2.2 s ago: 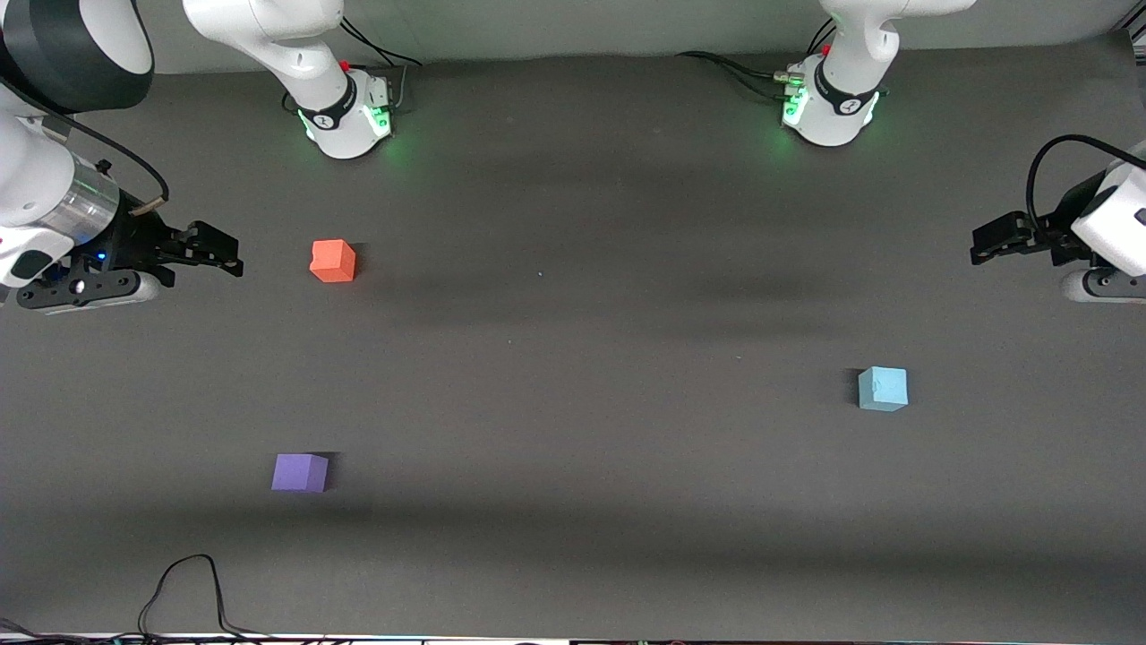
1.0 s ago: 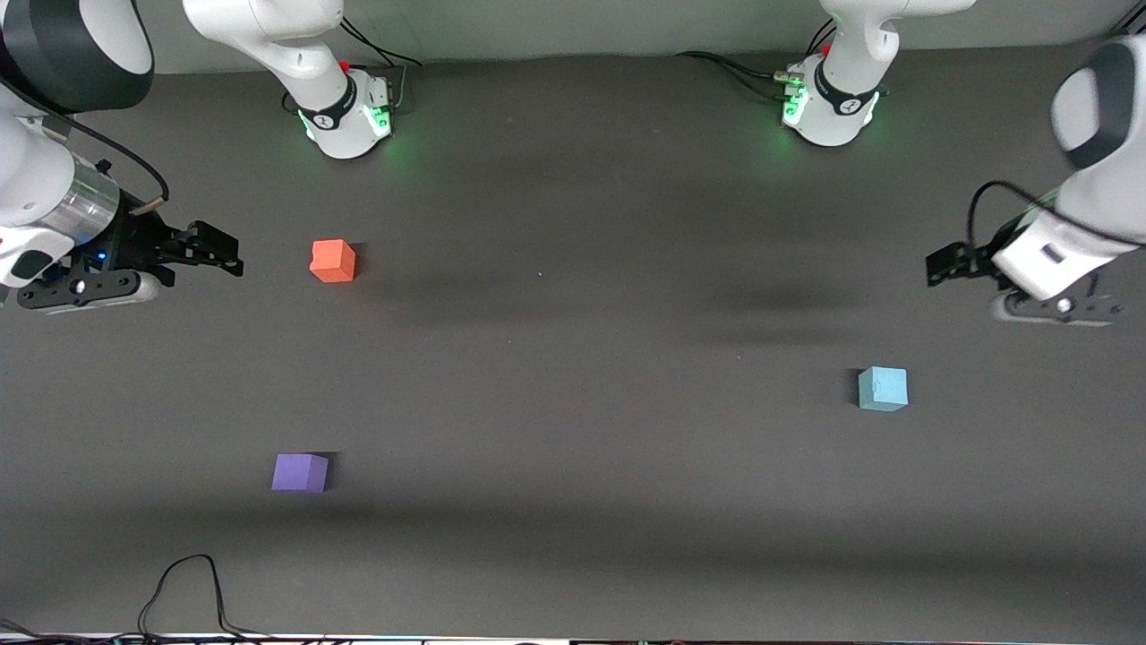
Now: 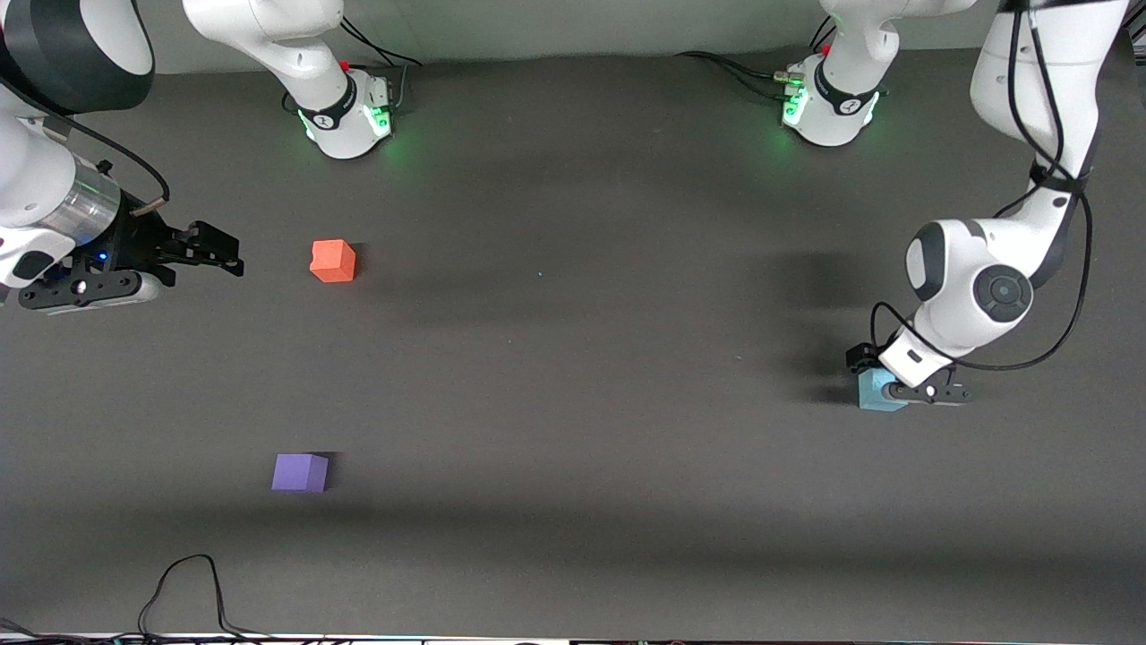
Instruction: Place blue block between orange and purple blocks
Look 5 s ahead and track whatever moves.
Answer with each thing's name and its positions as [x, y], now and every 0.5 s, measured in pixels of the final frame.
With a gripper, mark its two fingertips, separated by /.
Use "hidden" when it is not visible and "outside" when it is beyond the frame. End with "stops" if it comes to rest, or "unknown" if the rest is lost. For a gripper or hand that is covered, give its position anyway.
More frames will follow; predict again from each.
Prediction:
light blue block: [883, 389] [883, 389] [891, 390] [903, 372] [800, 340] [683, 325] [588, 320] [541, 317] stops
robot's left gripper: [856, 368]/[904, 370] [857, 382]/[902, 384] [868, 386]/[897, 388] [900, 372]/[932, 371] [794, 337]/[828, 333] [596, 291]/[627, 286] [524, 298]/[550, 296] [524, 314]/[552, 310] [533, 323]/[584, 314] [742, 348]/[803, 334] [961, 295]/[1026, 293]
robot's right gripper: [177, 279]/[240, 270] [178, 279]/[240, 270] [178, 279]/[240, 270] [178, 279]/[240, 270] [178, 279]/[240, 270] [177, 279]/[240, 270] [179, 280]/[241, 270] [184, 285]/[245, 276] [190, 286]/[250, 275] [315, 264]/[376, 256] [465, 248]/[525, 242]

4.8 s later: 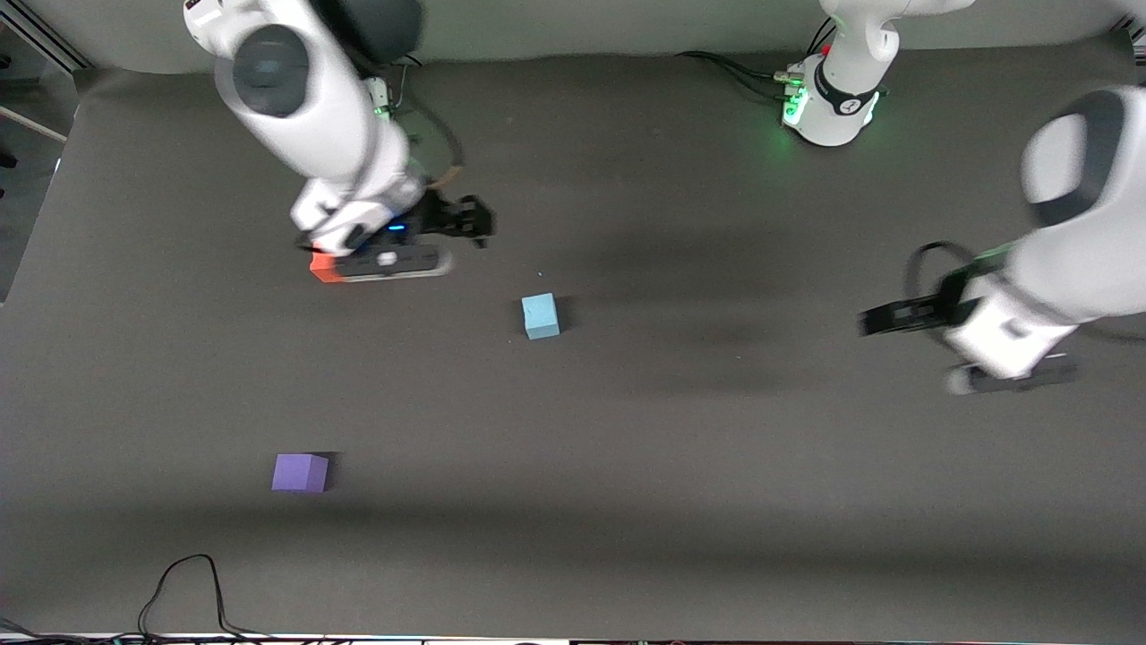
light blue block: [541, 317] [541, 317] [541, 317] [541, 317] [541, 317] [497, 314] [452, 311] [406, 308] [319, 314] [228, 321] [217, 338]
robot's left gripper: [871, 327]/[933, 320] [1000, 262]/[1070, 263] [994, 239]/[1071, 242] [977, 259]/[1052, 263] [979, 261]/[1054, 265] stops
robot's right gripper: [419, 245]/[482, 240] [476, 274]/[533, 269] [498, 306]/[548, 303] [522, 310]/[567, 307] [518, 310]/[561, 307] [524, 318]/[551, 317] [501, 300]/[533, 299] [403, 301]/[441, 300] [213, 304]/[250, 304] [152, 294]/[185, 293] [226, 344]/[255, 344]

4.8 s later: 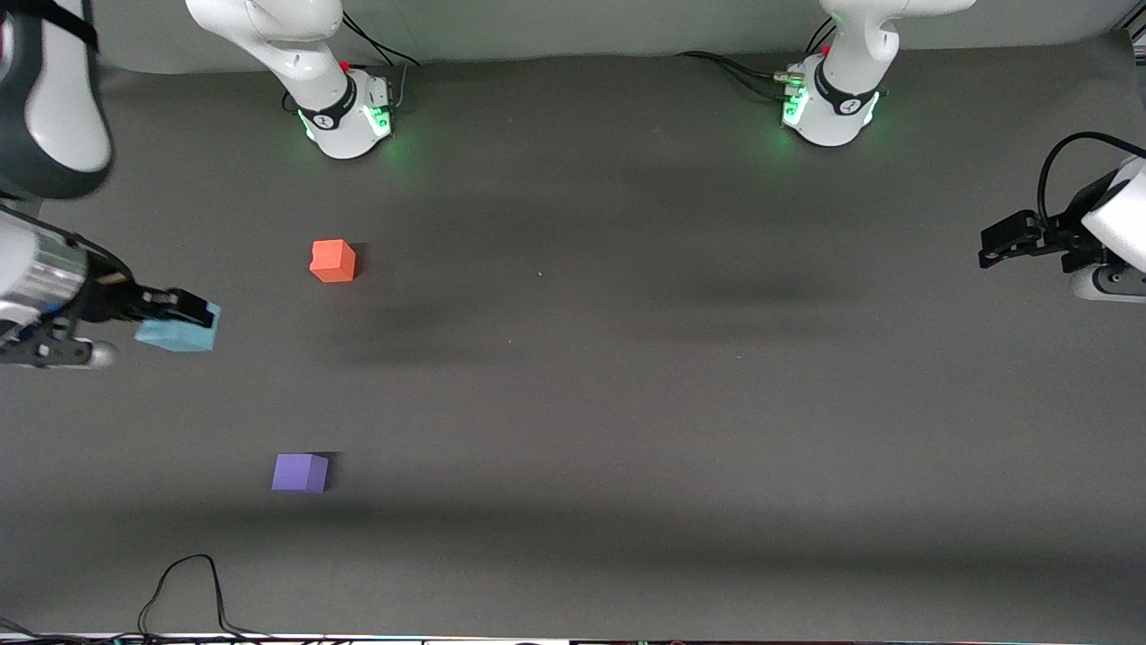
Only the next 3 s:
light blue block: [179, 324] [260, 354] [319, 376] stops
robot's right gripper: [180, 320]/[211, 320] [279, 367]/[306, 367] [315, 375]/[341, 375] [290, 366]/[334, 365] [209, 321]/[263, 316] [183, 285]/[244, 275] [177, 276]/[237, 266]

